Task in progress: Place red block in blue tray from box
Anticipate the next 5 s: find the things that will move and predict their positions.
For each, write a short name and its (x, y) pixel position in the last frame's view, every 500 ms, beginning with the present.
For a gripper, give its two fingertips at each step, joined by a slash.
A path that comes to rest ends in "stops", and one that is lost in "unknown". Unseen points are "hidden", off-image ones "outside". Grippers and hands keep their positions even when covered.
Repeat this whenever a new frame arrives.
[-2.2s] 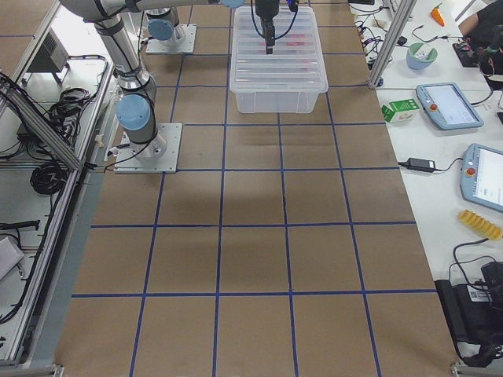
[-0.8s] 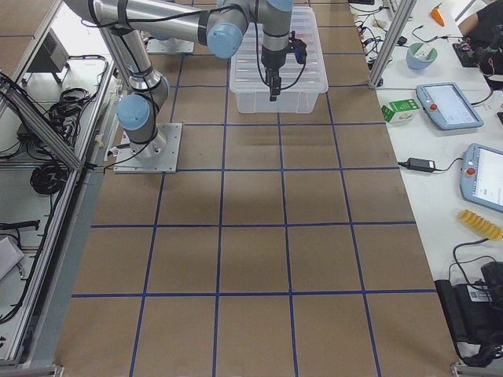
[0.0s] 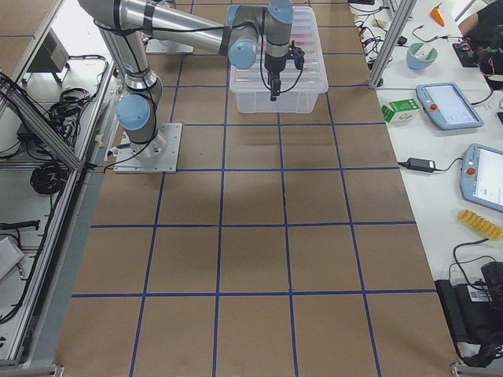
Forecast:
clear plastic box lid: (277, 48) (277, 48) (279, 55) (280, 64) (280, 70) (280, 74) stops
robot's left gripper: outside outside outside outside outside outside outside outside/(264, 9) (266, 17)/(264, 28) (264, 24)/(263, 34) (262, 28)/(262, 37)
robot's right gripper: (270, 85)/(273, 100) (275, 90)/(278, 105) (278, 99)/(282, 114) (279, 108)/(285, 124) (280, 116)/(286, 132) (279, 122)/(285, 139) (281, 117)/(287, 134) (282, 85)/(287, 103) (279, 49)/(281, 64) (279, 38)/(281, 52) (279, 38)/(280, 52)

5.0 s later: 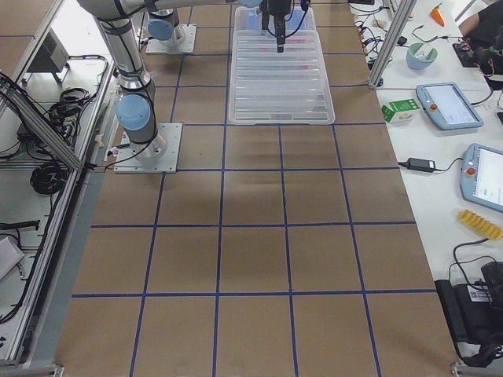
robot's left gripper: (262, 28)/(261, 38) (260, 32)/(260, 42) (260, 35)/(260, 45) (259, 38)/(258, 48) (260, 41)/(259, 51) (261, 45)/(260, 51) (263, 40)/(262, 43) (271, 11)/(271, 15) outside (269, 2)/(269, 4) (270, 13)/(270, 15)
robot's right gripper: (279, 38)/(280, 52) (279, 39)/(280, 53) (278, 39)/(280, 52) (278, 39)/(280, 53) (278, 39)/(280, 53) (278, 39)/(280, 53) (279, 39)/(281, 53) (281, 44)/(285, 58) (287, 87)/(294, 105) (280, 121)/(286, 140) (280, 133)/(285, 151)

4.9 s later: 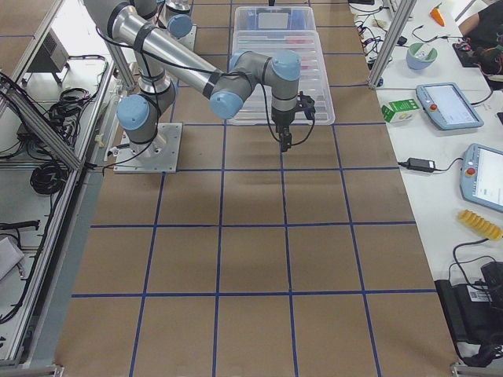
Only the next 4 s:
clear plastic box lid: (280, 75) (279, 67) (279, 59) (278, 54) (277, 48) stops
robot's left gripper: (270, 12)/(270, 14) (270, 14)/(269, 17) (274, 1)/(273, 8) outside outside outside stops
robot's right gripper: (280, 133)/(285, 151) (281, 128)/(283, 146) (281, 108)/(282, 125) (279, 94)/(280, 110) (277, 89)/(279, 105) (281, 81)/(283, 97) (278, 46)/(282, 60) (277, 37)/(281, 51) (276, 37)/(281, 52)

